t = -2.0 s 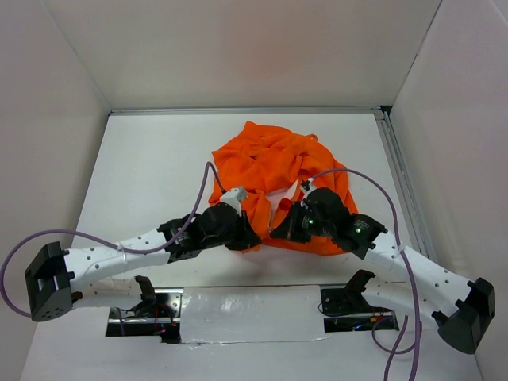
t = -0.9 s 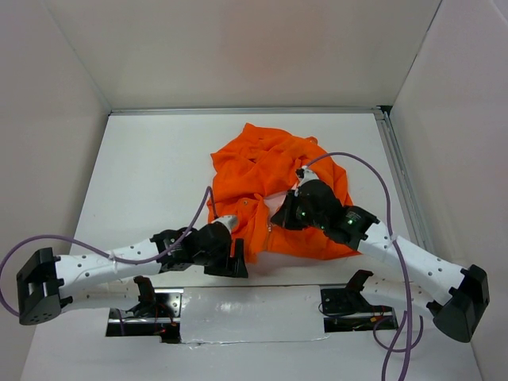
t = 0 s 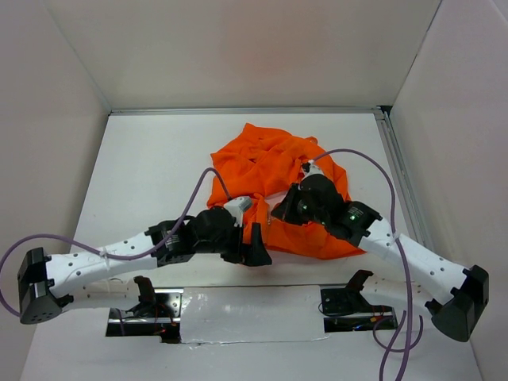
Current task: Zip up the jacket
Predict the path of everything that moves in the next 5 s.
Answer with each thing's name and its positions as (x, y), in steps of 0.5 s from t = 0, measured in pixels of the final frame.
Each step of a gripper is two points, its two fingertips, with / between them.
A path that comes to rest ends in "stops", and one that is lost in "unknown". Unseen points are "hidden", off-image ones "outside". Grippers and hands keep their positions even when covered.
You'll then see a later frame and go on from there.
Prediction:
orange jacket: (281, 197) (281, 197) (281, 196) (282, 197) (277, 210) (274, 216) stops
robot's left gripper: (250, 255)/(271, 260) (262, 249)/(281, 241) (267, 230)/(269, 229) (260, 239)/(260, 239) (247, 258)/(247, 258) (240, 260)/(240, 260) (239, 258)/(239, 258) (239, 254)/(239, 254) (237, 251)/(237, 251) (238, 251)/(238, 251) (234, 252)/(234, 252)
robot's right gripper: (273, 212)/(273, 212) (275, 209)/(275, 209) (276, 214)/(276, 214) (272, 206)/(272, 206) (285, 174)/(285, 174) (261, 234)/(269, 231) (251, 251)/(263, 245) (241, 252)/(250, 247) (239, 244)/(248, 241) (240, 240)/(240, 240) (241, 243)/(244, 242)

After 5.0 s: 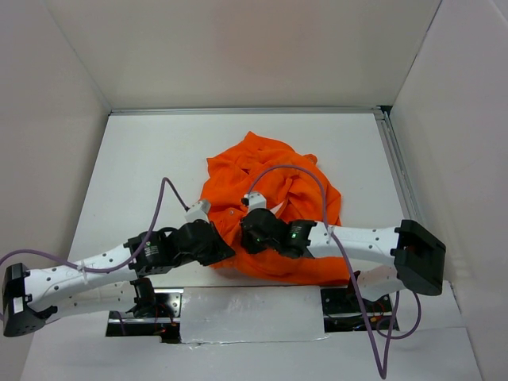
orange jacket: (275, 214) (275, 214) (275, 214) (275, 214) (282, 219) (287, 203) (284, 200) (279, 217) (280, 217) (278, 219) (275, 220)
robot's left gripper: (234, 252)/(234, 252) (234, 252)/(234, 252) (233, 252)/(233, 252) (237, 250)/(237, 250) (228, 249)/(228, 249) (213, 231)/(213, 231) (211, 231)/(211, 231) (196, 249)/(196, 249) (198, 263)/(220, 254) (213, 226)/(238, 226) (263, 176)/(284, 175)
robot's right gripper: (241, 243)/(244, 242) (236, 239)/(243, 237) (237, 236)/(237, 236) (269, 217)/(269, 217) (306, 176)/(306, 176) (327, 113)/(327, 113) (322, 152)/(322, 152) (305, 174)/(305, 174) (310, 181)/(310, 181) (297, 173)/(297, 173) (298, 195)/(298, 195)

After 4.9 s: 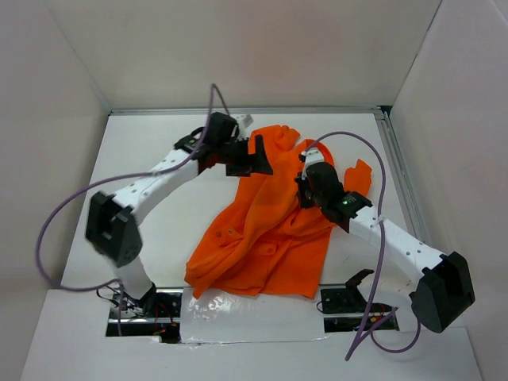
orange jacket: (275, 220) (275, 220) (275, 220) (275, 220) (276, 220) (276, 219) (276, 218) (275, 220) (272, 221) (271, 222) (264, 240)
robot's left gripper: (251, 175)/(272, 172) (290, 179)/(309, 180) (299, 192)/(299, 192) (294, 179)/(303, 180) (253, 181)/(274, 185) (263, 208)/(281, 218) (266, 214)/(266, 214) (256, 223)/(256, 223) (258, 232)/(258, 232) (255, 232)/(255, 232) (237, 262)/(237, 262)
robot's right gripper: (298, 194)/(298, 194) (296, 195)/(296, 195) (293, 199)/(293, 199) (280, 211)/(280, 211) (290, 199)/(290, 199) (290, 190)/(290, 190) (298, 179)/(298, 179) (280, 190)/(280, 190) (290, 184)/(290, 184) (288, 183)/(288, 183) (277, 226)/(281, 225)

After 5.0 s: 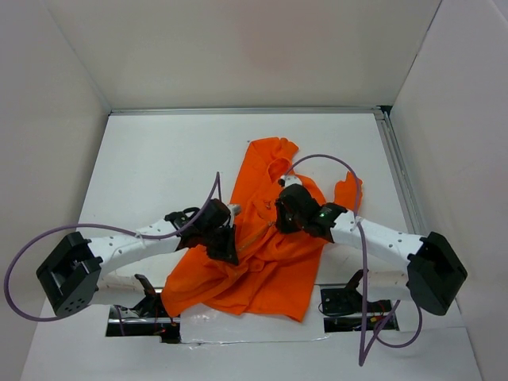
robot's left gripper: (237, 262)/(237, 262) (235, 260)/(235, 260) (228, 225)/(247, 224) (255, 205)/(270, 203) (274, 194)/(274, 194) (280, 195)/(280, 195) (274, 183)/(291, 187) (238, 176)/(257, 176) (247, 209)/(261, 208) (254, 206)/(254, 206) (247, 184)/(247, 184)
robot's right gripper: (278, 225)/(280, 224) (275, 221)/(275, 221) (269, 222)/(269, 222) (272, 220)/(272, 220) (263, 224)/(263, 224) (254, 226)/(254, 226) (245, 218)/(245, 218) (256, 223)/(256, 223) (270, 246)/(270, 246) (272, 245)/(272, 245) (268, 223)/(268, 223)

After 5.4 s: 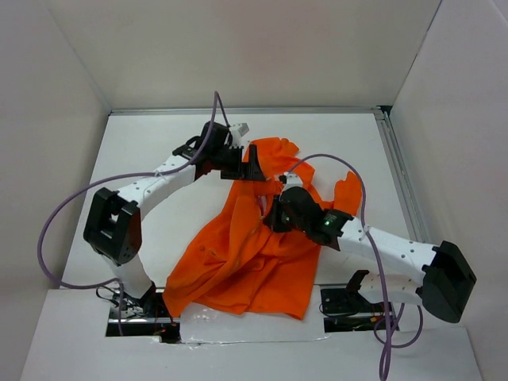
orange jacket: (264, 238) (264, 237) (264, 236) (264, 235) (264, 234) (265, 231) (266, 230) (266, 230) (267, 216) (273, 152) (292, 134)
robot's left gripper: (245, 178)/(264, 179) (223, 197)/(245, 199) (244, 226)/(260, 232) (247, 223)/(247, 223) (238, 222)/(238, 222) (216, 226)/(240, 227) (216, 173)/(238, 170) (239, 170)/(256, 169) (248, 173)/(248, 173) (180, 91)/(180, 91) (63, 81)/(63, 81)
robot's right gripper: (265, 221)/(265, 221) (257, 211)/(257, 211) (256, 203)/(256, 203) (259, 197)/(259, 197) (266, 159)/(266, 159) (285, 157)/(311, 157) (305, 176)/(330, 182) (297, 176)/(319, 183) (311, 171)/(311, 171) (348, 121)/(348, 121) (490, 110)/(491, 110)

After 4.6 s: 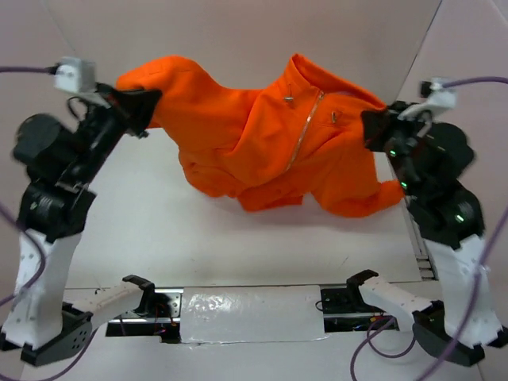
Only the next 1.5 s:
orange jacket: (274, 139) (291, 142) (282, 180) (275, 216)
robot's left gripper: (158, 87)/(158, 87) (67, 72)/(67, 72) (178, 131)/(186, 129) (156, 117)/(179, 108)
robot's right gripper: (367, 111)/(368, 111) (475, 101)/(476, 101) (321, 133)/(331, 135) (319, 126)/(344, 135)

